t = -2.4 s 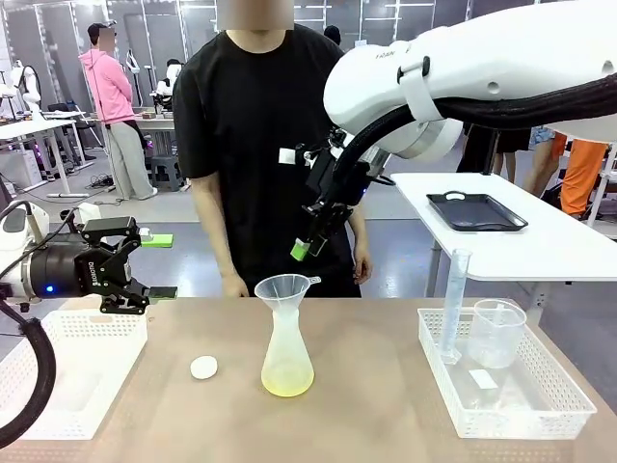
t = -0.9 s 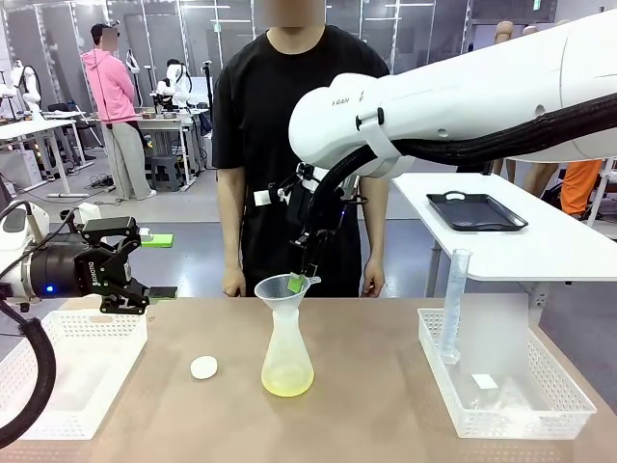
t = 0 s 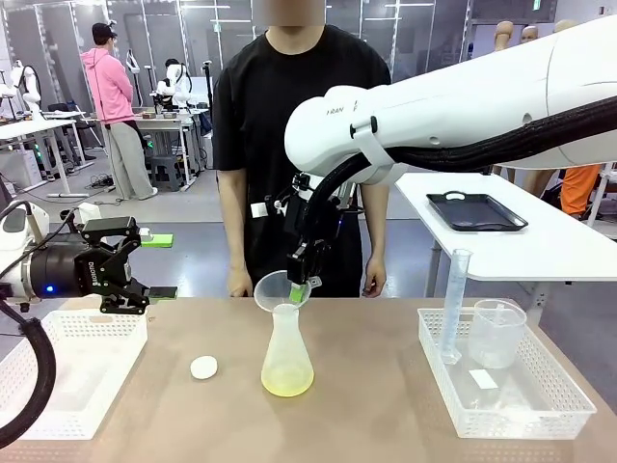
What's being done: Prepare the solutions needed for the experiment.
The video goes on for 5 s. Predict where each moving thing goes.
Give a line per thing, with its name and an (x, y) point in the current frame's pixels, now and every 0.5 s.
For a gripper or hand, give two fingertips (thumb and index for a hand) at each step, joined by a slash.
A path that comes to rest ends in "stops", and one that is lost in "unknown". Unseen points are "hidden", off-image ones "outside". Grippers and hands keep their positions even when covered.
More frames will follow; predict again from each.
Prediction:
clear plastic funnel: (283, 295) (287, 297) (284, 295) (278, 282) (279, 272) (281, 262) (284, 252) (312, 236) (367, 232) (403, 237) (414, 243)
robot's right gripper: (299, 298)/(298, 299) (297, 298)/(296, 298) (293, 294)/(292, 295) (287, 282)/(287, 283) (294, 274)/(293, 275) (299, 260)/(298, 260) (296, 250)/(295, 250) (316, 235)/(315, 235) (383, 230)/(382, 230) (425, 241)/(424, 241) (433, 247)/(432, 247)

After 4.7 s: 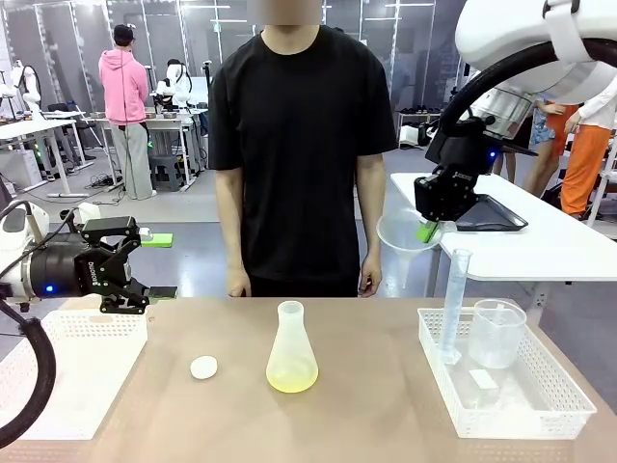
clear plastic funnel: (409, 239) (467, 256) (540, 291) (526, 323) (516, 343) (507, 363) (502, 381) stops
conical flask with yellow liquid: (292, 352) (292, 352) (292, 352) (292, 348) (293, 337) (292, 331) (285, 343) (281, 339) (274, 325) (270, 320) (269, 324)
white round cap: (203, 367) (203, 367) (203, 367) (203, 367) (203, 367) (203, 367) (203, 367) (254, 278) (263, 277) stops
hand on the left: (249, 294)/(241, 297) (258, 284)/(251, 290) (281, 281)/(269, 300) (298, 298)/(277, 328) (302, 292)/(283, 316) (291, 297)/(275, 318) (226, 349)/(209, 374) (258, 259)/(245, 280) (266, 265)/(256, 277) (274, 270)/(260, 281) (277, 275)/(259, 287)
hand on the right: (362, 289)/(365, 296) (362, 289)/(365, 296) (366, 285)/(369, 292) (375, 281)/(378, 288) (384, 286)/(385, 293) (376, 289)/(379, 297) (307, 286)/(319, 302) (289, 298)/(281, 326) (283, 287)/(273, 313) (279, 283)/(268, 308) (276, 285)/(266, 311)
robot's right gripper: (423, 241)/(422, 241) (482, 258)/(480, 258) (571, 300)/(569, 299) (543, 333)/(541, 332) (530, 355)/(528, 354) (531, 365)/(516, 357) (535, 357)/(510, 344) stops

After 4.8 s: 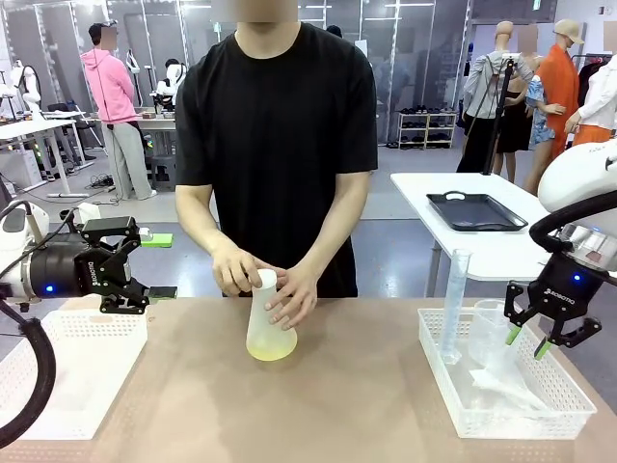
clear plastic funnel: (503, 382) (503, 382) (503, 382) (503, 382) (503, 382) (503, 382) (503, 382) (501, 362) (497, 328) (493, 295) (491, 266)
conical flask with yellow liquid: (270, 320) (268, 329) (266, 338) (265, 349) stops
white round cap: (263, 279) (263, 287) (262, 296) (262, 308) stops
white perforated basket: (501, 374) (501, 374) (501, 374) (501, 374) (501, 374) (501, 374) (501, 374) (498, 355) (494, 324) (489, 292) (485, 264)
clear graduated cylinder: (453, 308) (453, 308) (453, 308) (453, 308) (453, 308) (453, 308) (453, 308) (452, 292) (450, 266) (447, 240) (448, 219)
clear plastic beaker: (496, 334) (496, 334) (496, 334) (496, 334) (496, 334) (496, 334) (496, 334) (493, 318) (488, 291) (483, 264) (480, 240)
hand on the left: (280, 272)/(259, 286) (274, 279)/(258, 289) (270, 286)/(256, 298) (272, 296)/(255, 314) (235, 266)/(229, 278) (226, 277)/(220, 287) (288, 272)/(281, 283) (363, 271)/(356, 283) (415, 280)/(408, 292) (467, 289)/(460, 301) (488, 274)/(481, 286)
hand on the right: (277, 283)/(266, 308) (275, 289)/(266, 316) (290, 290)/(285, 312) (328, 282)/(331, 291) (338, 256)/(340, 263) (348, 270)/(351, 277) (367, 268)/(369, 276) (391, 257)/(394, 265) (415, 247)/(421, 255) (440, 238)/(448, 245) (450, 223)/(459, 230)
robot's left gripper: (173, 245)/(177, 290) (173, 245)/(177, 290) (173, 245)/(177, 290) (173, 245)/(177, 290) (173, 245)/(177, 290) (173, 245)/(177, 290) (173, 245)/(177, 290) (174, 245)/(178, 291) (194, 280)/(194, 293) (205, 290)/(203, 299) (199, 296)/(197, 299)
robot's right gripper: (535, 358)/(510, 344) (535, 358)/(510, 344) (535, 358)/(510, 344) (521, 340)/(497, 326) (481, 285)/(465, 262) (487, 285)/(480, 231) (491, 294)/(486, 229) stops

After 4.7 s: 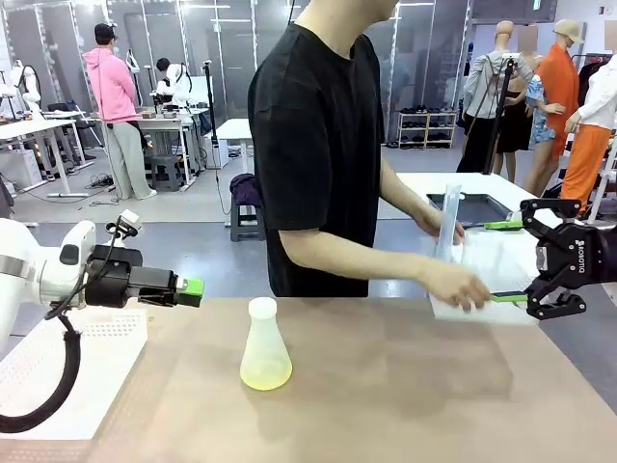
clear plastic funnel: (492, 282) (490, 256) (489, 230) (488, 205) (483, 205) stops
white perforated basket: (487, 280) (484, 253) (482, 227) (479, 201) (478, 203) stops
clear graduated cylinder: (446, 230) (449, 211) (452, 193) (455, 175) stops
clear plastic beaker: (481, 253) (479, 231) (477, 210) (474, 189) stops
hand on the left: (488, 292)/(481, 305) (488, 262)/(482, 274) (488, 232)/(482, 242) (488, 202)/(483, 211) (482, 205)/(479, 214) (479, 205)/(475, 215) (481, 204)/(477, 213) (488, 231)/(493, 241) (492, 242)/(506, 252) stops
hand on the right: (449, 234)/(459, 241) (451, 215)/(459, 222) (453, 196)/(460, 203) (455, 176)/(460, 184) (456, 177)/(460, 184) (456, 177)/(460, 184) (454, 177)/(454, 185) outside outside outside outside
robot's left gripper: (203, 289)/(201, 299) (197, 309)/(198, 300) (200, 309)/(203, 287) (201, 311)/(204, 289) (211, 325)/(216, 299) (217, 325)/(219, 297) (221, 328)/(225, 301) (234, 330)/(240, 305) (244, 335)/(251, 310) (251, 336)/(260, 311) (262, 336)/(272, 312)

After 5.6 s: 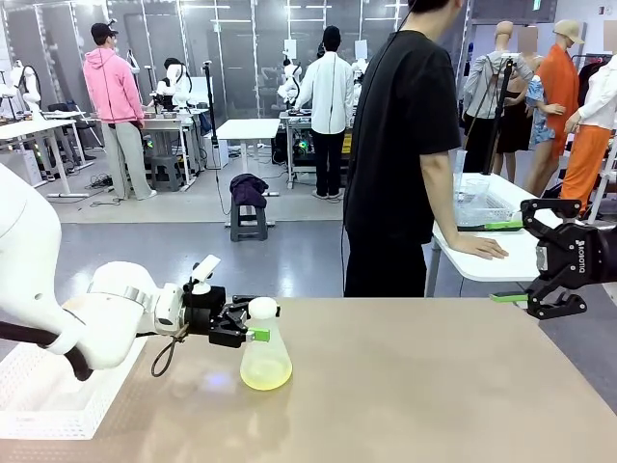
conical flask with yellow liquid: (265, 349) (263, 350) (261, 351) (257, 346) (237, 332) (217, 318) (181, 301) (133, 293) (108, 296) (103, 298) (87, 305)
white round cap: (262, 308) (260, 308) (258, 308) (254, 303) (235, 289) (215, 275) (179, 259) (126, 250) (100, 252) (95, 254) (77, 261)
robot's left gripper: (271, 336)/(281, 313) (280, 333)/(286, 321) (285, 325)/(285, 324) (285, 323)/(285, 323) (279, 324)/(281, 320) (253, 302)/(256, 296) (206, 276)/(209, 270) (159, 266)/(161, 260) (124, 269)/(126, 263) (128, 270)/(130, 264) (106, 276)/(109, 271)

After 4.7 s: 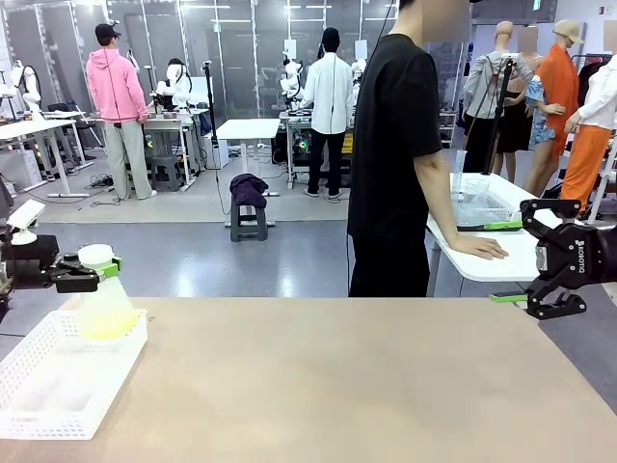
conical flask with yellow liquid: (104, 298) (75, 310) (86, 332) (88, 341) (91, 348) stops
white round cap: (95, 255) (66, 265) (75, 288) (79, 298) (82, 306) stops
robot's left gripper: (125, 271)/(128, 266) (97, 282)/(100, 276) (104, 304)/(107, 298) (110, 321)/(114, 315) (110, 322)/(113, 316) (102, 332)/(113, 314) (94, 333)/(112, 306) stops

